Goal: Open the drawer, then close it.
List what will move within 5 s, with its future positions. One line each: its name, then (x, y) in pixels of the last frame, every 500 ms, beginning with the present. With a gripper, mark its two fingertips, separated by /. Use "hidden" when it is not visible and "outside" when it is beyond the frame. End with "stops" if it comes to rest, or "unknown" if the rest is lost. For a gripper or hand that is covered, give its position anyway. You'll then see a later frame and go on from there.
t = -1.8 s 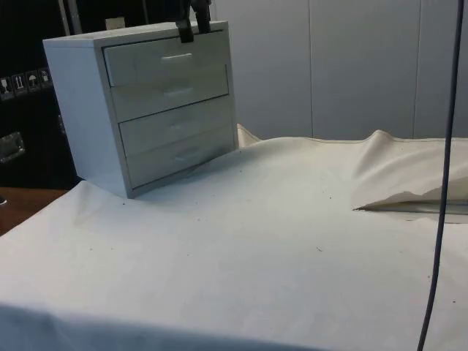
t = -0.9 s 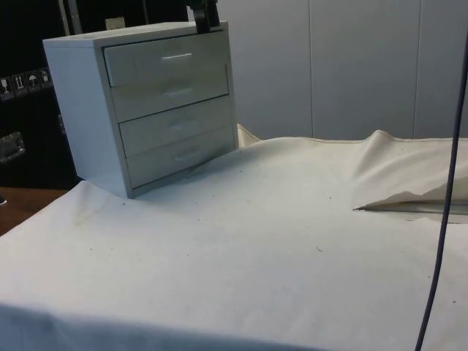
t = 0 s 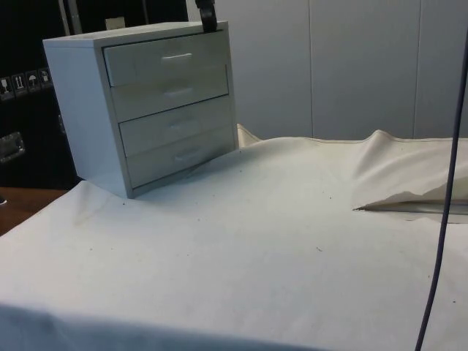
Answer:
black two-finger gripper: (210, 31)/(211, 26) (208, 32)/(207, 27) (205, 37)/(200, 31) (209, 37)/(198, 31) (212, 36)/(195, 29) (212, 41)/(190, 33) (211, 48)/(186, 37) (213, 48)/(186, 35) (214, 47)/(184, 32) (211, 49)/(181, 31) (207, 55)/(179, 35)

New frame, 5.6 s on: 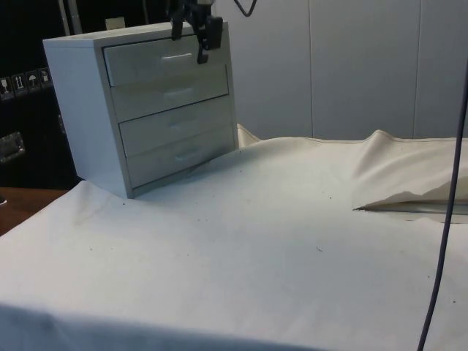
white drawer with handle: (167, 58) (167, 58) (167, 58) (167, 58) (167, 58) (168, 60) (171, 59) (174, 60) (178, 61) (181, 63) (185, 64)
black two-finger gripper: (202, 63)/(176, 39) (201, 65)/(178, 39) (202, 71)/(177, 45) (200, 75)/(177, 52) (197, 79)/(178, 58) (190, 74)/(181, 64) (190, 66)/(187, 63) (196, 67)/(193, 64) (203, 70)/(199, 67) (208, 71)/(204, 67) (219, 72)/(216, 69)

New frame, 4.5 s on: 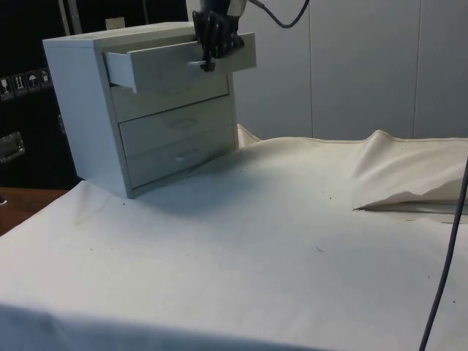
white drawer with handle: (181, 63) (185, 64) (189, 66) (191, 68) (191, 68) (190, 75) (189, 80) stops
black two-finger gripper: (208, 71)/(204, 67) (219, 72)/(216, 69) (227, 75)/(223, 72) (231, 78)/(226, 74) (231, 78)/(227, 75) (240, 81)/(222, 68) (251, 85)/(219, 63) (265, 98)/(229, 75) (271, 102)/(234, 78) (262, 105)/(240, 90) (251, 104)/(245, 100)

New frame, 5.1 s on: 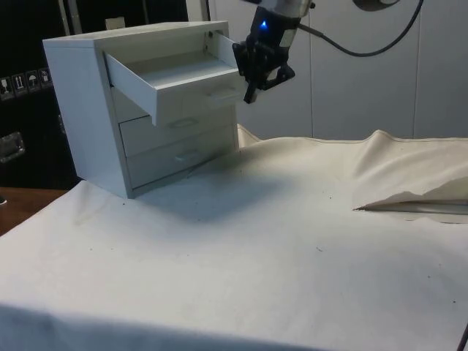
white drawer with handle: (189, 80) (189, 80) (189, 80) (189, 78) (188, 76) (187, 74) (182, 69) (177, 64) (173, 59) (167, 58) (165, 58)
black two-finger gripper: (249, 103)/(246, 101) (247, 99)/(244, 97) (243, 94)/(240, 92) (238, 88)/(235, 86) (234, 82)/(231, 79) (230, 76)/(227, 73) (219, 69)/(216, 66) (209, 61)/(205, 58) (198, 53)/(195, 50) (188, 51)/(185, 48) (184, 50)/(181, 48)

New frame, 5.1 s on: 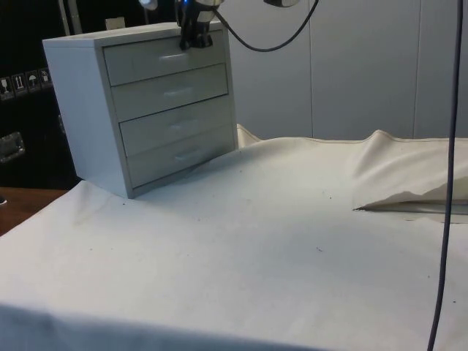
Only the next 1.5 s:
black two-finger gripper: (184, 50)/(181, 48) (190, 51)/(187, 49) (199, 52)/(196, 50) (209, 54)/(205, 52)

